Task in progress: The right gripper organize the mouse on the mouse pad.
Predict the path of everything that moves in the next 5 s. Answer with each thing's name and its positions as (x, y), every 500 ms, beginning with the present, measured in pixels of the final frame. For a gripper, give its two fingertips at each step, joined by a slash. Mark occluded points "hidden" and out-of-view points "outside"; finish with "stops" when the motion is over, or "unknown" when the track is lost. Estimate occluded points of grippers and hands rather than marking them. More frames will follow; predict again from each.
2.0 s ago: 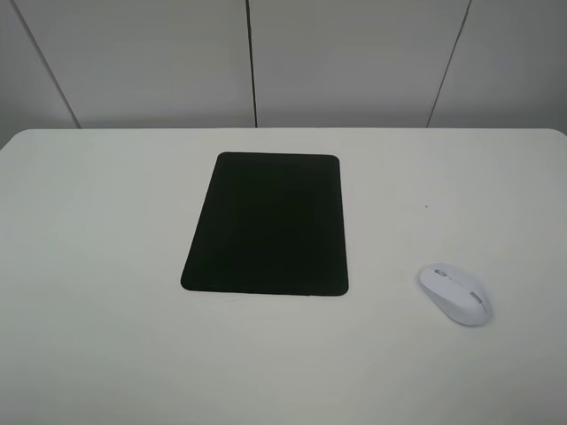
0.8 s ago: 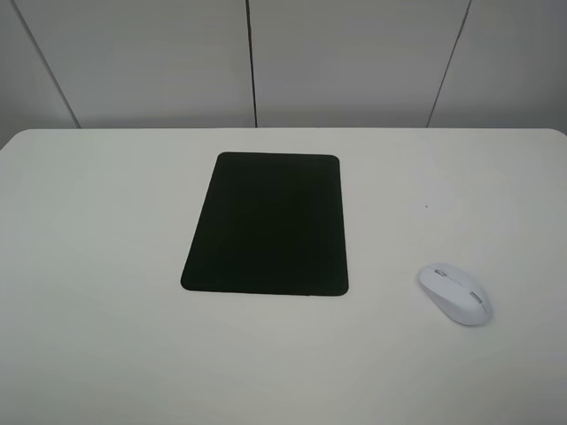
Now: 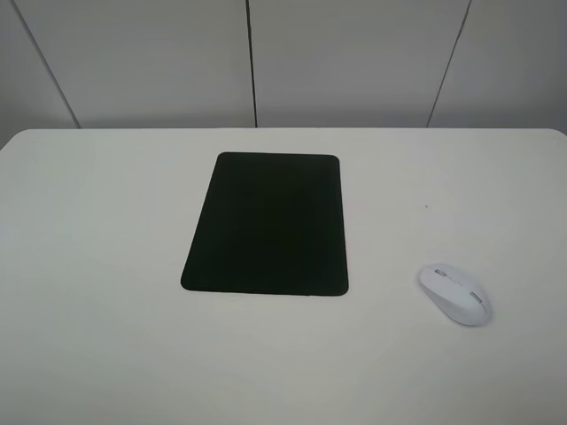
right gripper: outside outside (547, 239)/(565, 221) (469, 264)/(528, 238) (435, 285)/(493, 251) (435, 303)/(490, 269) (430, 315)/(485, 281) (426, 319)/(480, 286) (429, 314)/(471, 288) (431, 311)/(465, 290) (431, 311)/(465, 290)

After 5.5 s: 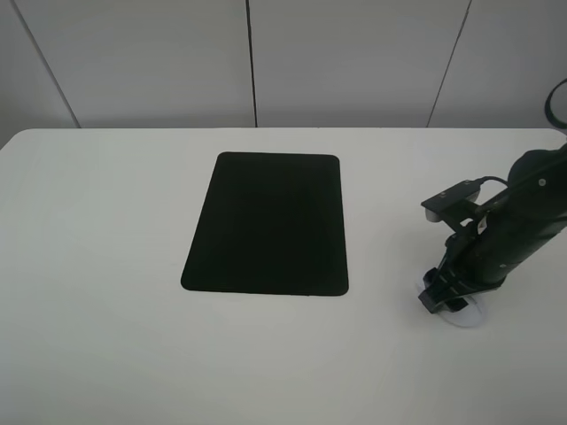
white computer mouse: (451, 298) (453, 264) (411, 215) (354, 208) (307, 202) (282, 201) (284, 205) (282, 207) stops
right gripper: (431, 311)/(465, 290) (426, 272)/(469, 256) (383, 218)/(431, 210) (329, 214)/(373, 207) (285, 207)/(327, 203) (261, 204)/(302, 203) (264, 208)/(305, 206) (262, 211)/(303, 209) (256, 212)/(305, 211) (243, 192)/(313, 190) (250, 169)/(318, 166)

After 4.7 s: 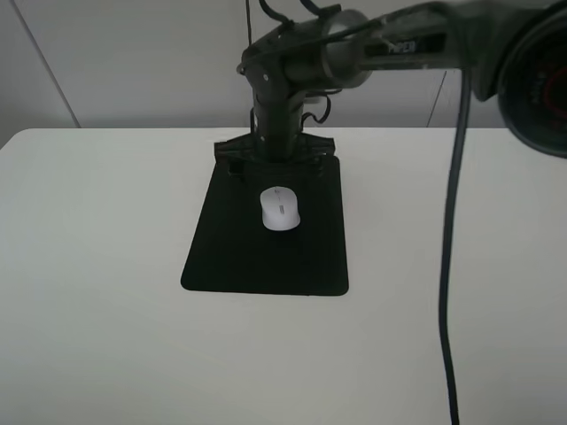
right gripper: (237, 182)/(315, 180) (260, 163)/(323, 159) (355, 184)/(416, 183) (477, 198)/(540, 199) outside outside outside outside outside outside outside

